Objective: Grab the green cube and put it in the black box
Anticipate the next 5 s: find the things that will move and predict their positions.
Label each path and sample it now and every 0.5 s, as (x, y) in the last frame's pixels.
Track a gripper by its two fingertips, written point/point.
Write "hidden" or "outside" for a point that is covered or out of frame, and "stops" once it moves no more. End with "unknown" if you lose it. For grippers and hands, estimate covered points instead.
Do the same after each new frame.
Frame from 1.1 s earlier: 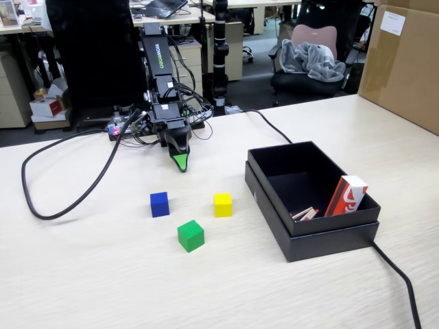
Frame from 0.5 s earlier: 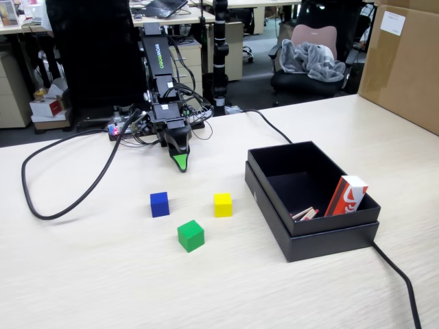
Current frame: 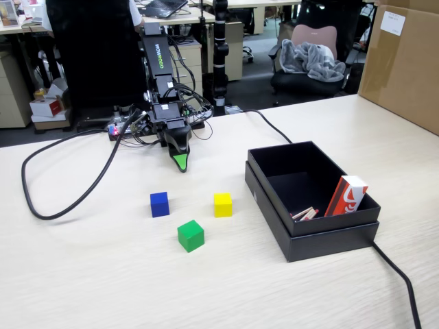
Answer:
green cube: (191, 236) (191, 236) (191, 236) (191, 236) (191, 236) (191, 236) (191, 236) (206, 195) (257, 153) (284, 157) (283, 182)
black robot gripper: (184, 171)/(183, 170) (184, 171)/(183, 170) (186, 159)/(183, 162) (189, 146)/(184, 153) (193, 179)/(183, 180) (197, 222)/(181, 216) (198, 245)/(183, 233) (213, 206)/(199, 196) (269, 160)/(250, 156) (295, 163)/(276, 159) (291, 190)/(276, 180)

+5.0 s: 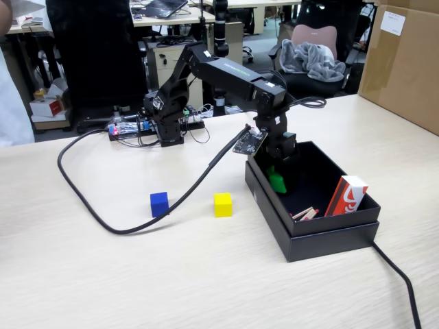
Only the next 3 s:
black robot gripper: (291, 191)/(276, 180) (300, 161)/(275, 162) (253, 123)/(234, 141) (196, 134)/(189, 152) (183, 164)/(181, 169) (181, 172)/(181, 171) (181, 172)/(180, 171)

